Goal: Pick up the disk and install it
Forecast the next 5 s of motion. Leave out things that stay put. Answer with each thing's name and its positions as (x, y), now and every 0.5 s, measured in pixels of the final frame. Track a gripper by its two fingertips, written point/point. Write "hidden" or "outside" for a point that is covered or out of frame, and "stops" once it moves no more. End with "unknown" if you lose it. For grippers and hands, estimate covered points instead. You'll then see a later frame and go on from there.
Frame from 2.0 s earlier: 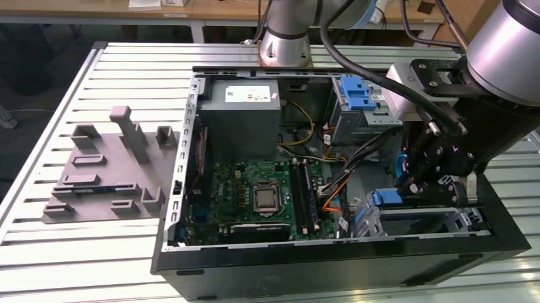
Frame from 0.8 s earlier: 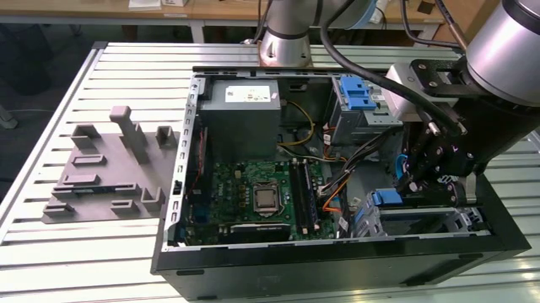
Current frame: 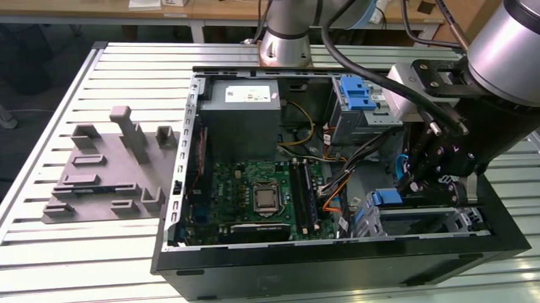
gripper: (405, 188)/(405, 189) (411, 188)/(411, 189) (419, 188)/(419, 188) (420, 187)/(420, 188) (421, 185)/(421, 186) (428, 183)/(428, 183) (433, 181)/(434, 181) (435, 179)/(435, 180) (435, 177)/(436, 178) (436, 174)/(436, 175) (435, 171)/(435, 172)

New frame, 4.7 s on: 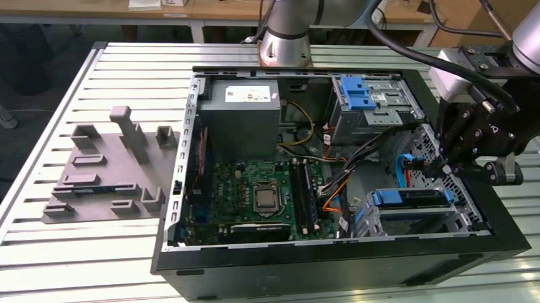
gripper: (435, 173)/(436, 173) (435, 170)/(435, 170) (434, 166)/(434, 167) (434, 167)/(434, 167) (433, 165)/(435, 170) (434, 164)/(437, 169) (432, 160)/(437, 169) stops

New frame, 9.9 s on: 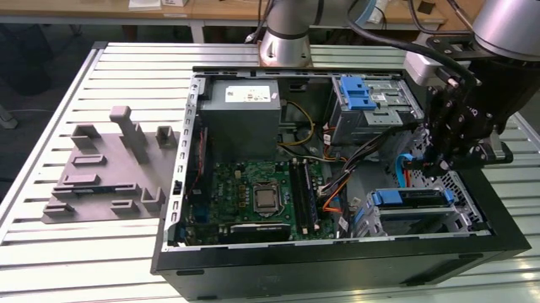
gripper: (429, 161)/(436, 173) (428, 159)/(434, 170) (427, 159)/(434, 171) (427, 161)/(434, 172) (427, 162)/(434, 172) (429, 165)/(431, 169) (429, 165)/(432, 169) (429, 166)/(431, 170) (429, 169)/(431, 172) stops

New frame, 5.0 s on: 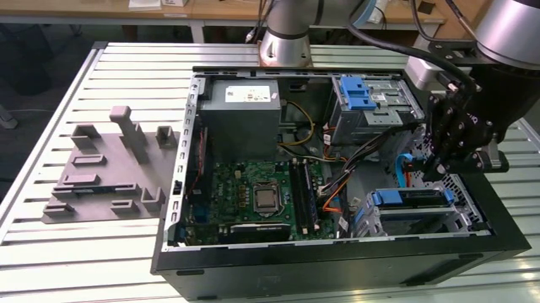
gripper: (431, 172)/(433, 176) (429, 173)/(431, 177) (429, 177)/(431, 181) (429, 178)/(431, 182) (428, 179)/(430, 182) (429, 180)/(431, 184) stops

